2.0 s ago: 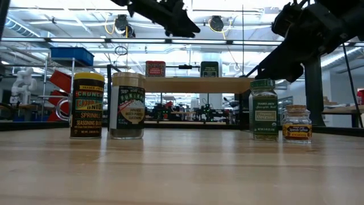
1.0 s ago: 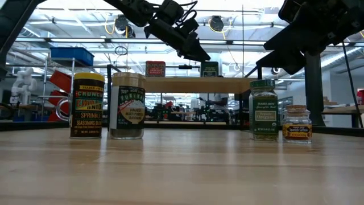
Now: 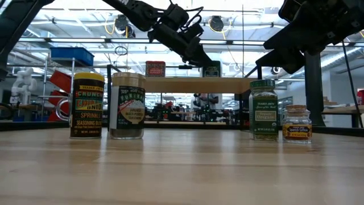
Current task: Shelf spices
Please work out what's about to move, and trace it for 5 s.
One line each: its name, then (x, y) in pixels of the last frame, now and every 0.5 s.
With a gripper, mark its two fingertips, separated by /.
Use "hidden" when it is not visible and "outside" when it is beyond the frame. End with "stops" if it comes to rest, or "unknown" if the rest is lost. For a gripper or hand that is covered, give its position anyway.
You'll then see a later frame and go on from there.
green black pepper tin: (212, 71) (212, 70) (213, 52) (212, 30) (218, 22) (230, 28) (230, 63) (232, 99) (235, 115) stops
robot's left gripper: (210, 66)/(213, 65) (211, 66)/(213, 65) (211, 51)/(213, 49) (209, 26)/(210, 21) (216, 21)/(215, 12) (229, 20)/(230, 10) (228, 55)/(230, 50) (230, 94)/(233, 92) (232, 107)/(236, 106) (232, 105)/(237, 104) (218, 67)/(223, 63)
robot's right gripper: (264, 48)/(256, 63) (264, 48)/(256, 63) (260, 44)/(255, 61) (261, 29)/(254, 50) (272, 45)/(268, 64) (278, 44)/(273, 62) stops

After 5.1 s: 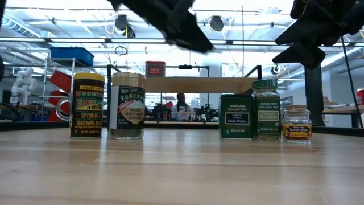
red patterned smoked paprika tin: (155, 72) (155, 72) (155, 72) (155, 72) (156, 72) (157, 68) (164, 46) (177, 29) (191, 55) (199, 83) (203, 102)
robot's left gripper: (207, 52)/(211, 49) (162, 31)/(165, 29) (158, 56)/(160, 53) (158, 62)/(160, 61) (157, 67)/(157, 67) (158, 67)/(158, 66) (166, 42)/(166, 37) (179, 11)/outside (197, 47)/(196, 40) (203, 75)/(205, 74) (210, 90)/(213, 91)
robot's right gripper: (276, 44)/(273, 61) (275, 54)/(272, 69) (272, 46)/(268, 62) (273, 46)/(269, 62) (273, 45)/(268, 62) (273, 45)/(268, 62) (272, 45)/(268, 62) (271, 46)/(268, 62) (271, 46)/(268, 62) (271, 46)/(268, 63) (274, 47)/(270, 64)

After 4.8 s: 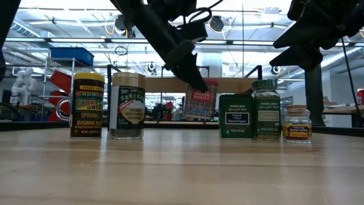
red patterned smoked paprika tin: (201, 99) (206, 105) (207, 112) (202, 116) stops
robot's left gripper: (202, 88)/(205, 90) (212, 95)/(214, 95) (206, 103)/(208, 106) (203, 107)/(204, 109) (200, 110)/(199, 114) (199, 83)/(197, 83) (191, 42)/(190, 37) (190, 40)/(189, 34) (190, 40)/(189, 35) (186, 44)/(184, 40) (162, 34)/(160, 21)
robot's right gripper: (274, 48)/(270, 64) (274, 48)/(270, 64) (274, 47)/(270, 64) (274, 48)/(270, 63) (262, 45)/(254, 57) (246, 65)/(237, 66) (230, 94)/(224, 87) (232, 93)/(226, 87) (221, 85)/(217, 80) (227, 58)/(225, 62) (259, 51)/(252, 57)

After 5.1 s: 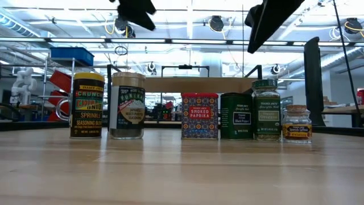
robot's left gripper: (155, 29)/(154, 14) (126, 16)/outside (125, 25)/(116, 6) (123, 26)/(117, 7) (109, 53)/(103, 51) (112, 62)/(110, 65) (120, 63)/(116, 67) (124, 68)/(117, 72) (124, 68)/(115, 69) (124, 73)/(113, 75) (121, 75)/(110, 80)
robot's right gripper: (259, 45)/(252, 53) (274, 19)/(264, 33) (269, 18)/(264, 29) (251, 10)/(245, 20) (219, 4)/(217, 14) (204, 26)/(204, 32) (207, 18)/(206, 25) (212, 17)/(208, 25) (213, 14)/(208, 24) (210, 11)/(206, 21) (210, 11)/(206, 21)

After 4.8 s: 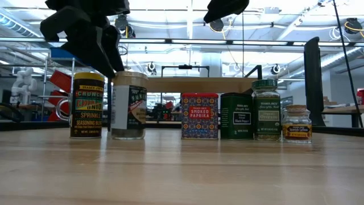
Japanese seasoning jar with tan lid: (129, 106) (130, 106) (131, 106) (132, 106) (136, 106) (143, 107) (147, 107) (147, 107) (147, 107) (147, 107) (147, 98)
robot's left gripper: (124, 73)/(113, 77) (124, 72)/(115, 72) (129, 69)/(129, 63) (125, 79)/(122, 77) (129, 84)/(123, 89) (129, 81)/(125, 89) (127, 69)/(123, 73) (119, 52)/(113, 53) (111, 54)/(109, 55) (99, 52)/(99, 56) (99, 52)/(99, 56)
robot's right gripper: (210, 11)/(206, 21) (210, 11)/(206, 21) (209, 9)/(205, 20) (206, 7)/(203, 17) (206, 7)/(203, 17) (201, 9)/(199, 20) (164, 49)/(167, 55) (150, 62)/(153, 68) (146, 83)/(147, 83) (141, 86)/(142, 88) (140, 84)/(141, 86)

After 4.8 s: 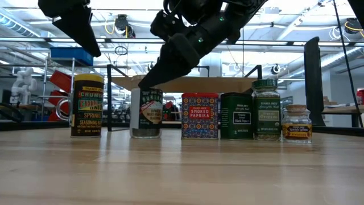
Japanese seasoning jar with tan lid: (147, 107) (147, 84) (148, 61) (159, 43) (188, 39) (214, 46) (227, 56) (235, 62) (236, 64) stops
robot's left gripper: (99, 52)/(99, 56) (99, 52)/(99, 56) (99, 52)/(100, 56) (78, 46)/(85, 49) (79, 37)/(86, 36) (80, 36)/(87, 35) (81, 35)/(89, 34) (92, 32)/(101, 32) (103, 31)/(113, 29) stops
robot's right gripper: (140, 85)/(141, 86) (140, 82)/(142, 86) (135, 46)/(138, 56) (153, 17)/(153, 28) (179, 25)/(181, 34) (212, 23)/(214, 32) (220, 39)/(223, 46) (229, 51)/(234, 56) (230, 54)/(235, 57) (230, 54)/(236, 59) (228, 49)/(234, 55)

